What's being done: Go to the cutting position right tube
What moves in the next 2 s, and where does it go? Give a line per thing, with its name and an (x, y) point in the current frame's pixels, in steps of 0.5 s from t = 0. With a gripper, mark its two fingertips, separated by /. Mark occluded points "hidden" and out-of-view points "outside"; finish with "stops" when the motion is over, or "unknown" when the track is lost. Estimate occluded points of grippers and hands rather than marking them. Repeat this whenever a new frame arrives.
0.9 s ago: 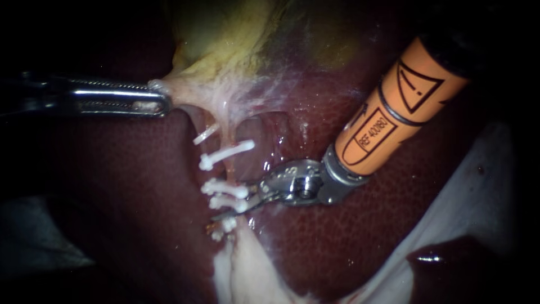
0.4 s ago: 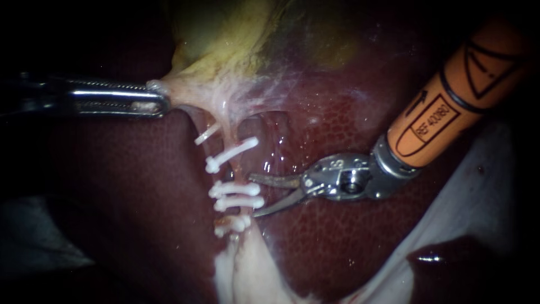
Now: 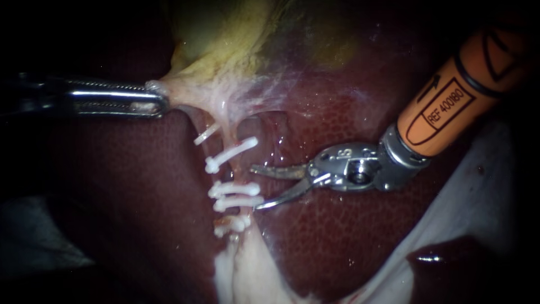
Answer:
right gripper: (251, 169)/(255, 208) (229, 164)/(225, 204) (212, 164)/(211, 203) (196, 164)/(196, 202) (180, 165)/(181, 201)

